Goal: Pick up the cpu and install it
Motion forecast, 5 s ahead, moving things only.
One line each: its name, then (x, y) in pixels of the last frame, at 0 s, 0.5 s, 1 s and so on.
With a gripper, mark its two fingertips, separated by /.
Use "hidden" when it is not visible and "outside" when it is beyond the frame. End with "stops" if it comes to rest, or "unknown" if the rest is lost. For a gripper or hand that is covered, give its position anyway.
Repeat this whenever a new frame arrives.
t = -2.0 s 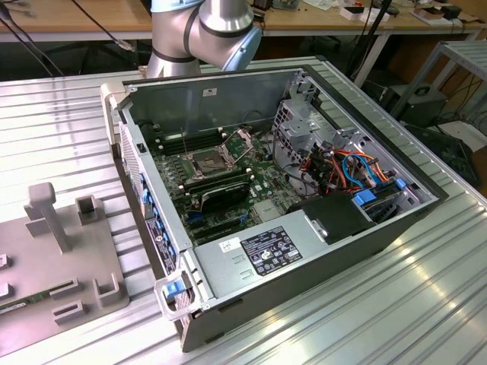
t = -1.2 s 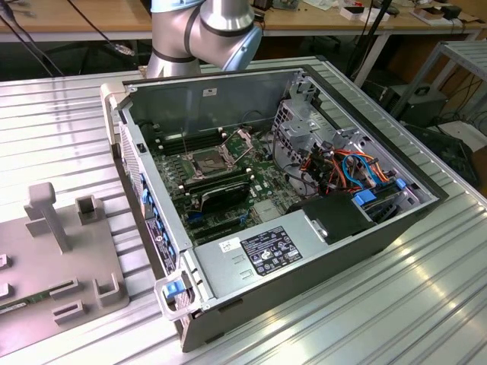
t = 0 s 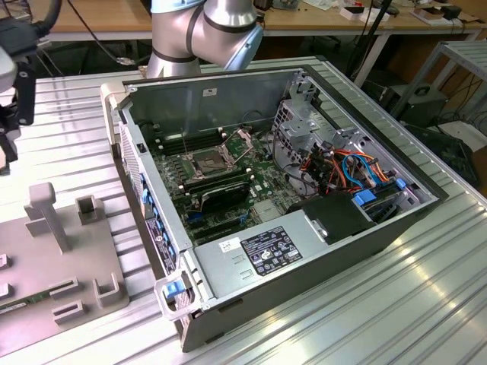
silver square CPU: (0, 161) (18, 157) (36, 153) (54, 148) (72, 145) (90, 142) (109, 139) (127, 136) (144, 133) (159, 130) (174, 127)
gripper: (11, 155)/outside (34, 151)/outside (56, 147)/(5, 157) (75, 144)/(27, 153) (95, 140)/(49, 149) (111, 138)/(67, 146) (126, 135)/(84, 143) (145, 132)/(106, 139) (160, 129)/(122, 136) (175, 127)/(138, 133) (189, 124)/(154, 131)

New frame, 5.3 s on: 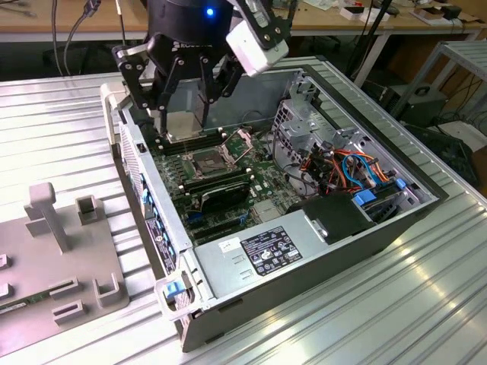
silver square CPU: (183, 125) (197, 123) (212, 121) (226, 118) (238, 116) (246, 115) (251, 115) (252, 115) (254, 115) (257, 115) (260, 116)
gripper: (196, 123)/(162, 129) (211, 120)/(178, 126) (225, 118)/(194, 124) (237, 116)/(207, 121) (248, 114)/(219, 119) (257, 112)/(229, 117) (261, 112)/(234, 117) (261, 112)/(234, 117) (263, 111)/(236, 116) (267, 111)/(240, 116) (269, 112)/(243, 117)

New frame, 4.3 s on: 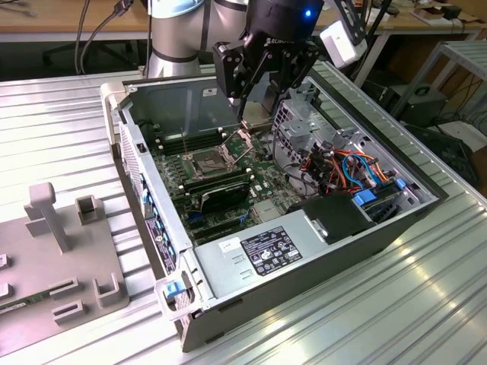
silver square CPU: (256, 115) (259, 116) (261, 117) (261, 117) (261, 118) (260, 118) (258, 118) (255, 122) (253, 126) (251, 130) (250, 132)
gripper: (265, 111)/(238, 116) (269, 111)/(242, 116) (269, 114)/(243, 119) (269, 114)/(243, 119) (269, 114)/(243, 119) (269, 114)/(243, 119) (266, 113)/(240, 118) (263, 118)/(238, 123) (261, 122)/(236, 127) (259, 127)/(235, 133) (258, 130)/(234, 135)

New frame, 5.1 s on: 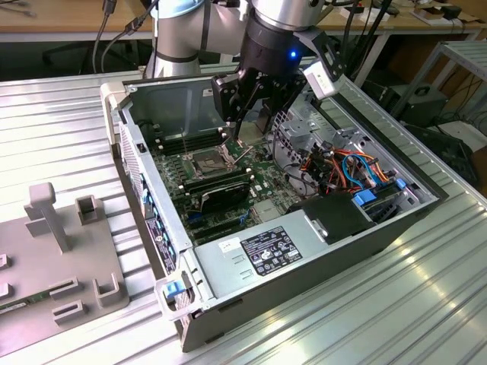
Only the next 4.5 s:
silver square CPU: (250, 132) (250, 132) (249, 132) (247, 131) (243, 129) (239, 130) (235, 131) (231, 132) (227, 133) (223, 135)
gripper: (258, 130)/(234, 135) (258, 130)/(234, 136) (258, 130)/(234, 136) (256, 128)/(231, 133) (252, 126)/(228, 131) (249, 127)/(225, 131) (244, 128)/(221, 132) (241, 130)/(218, 134) (238, 132)/(216, 137) (232, 132)/(210, 137)

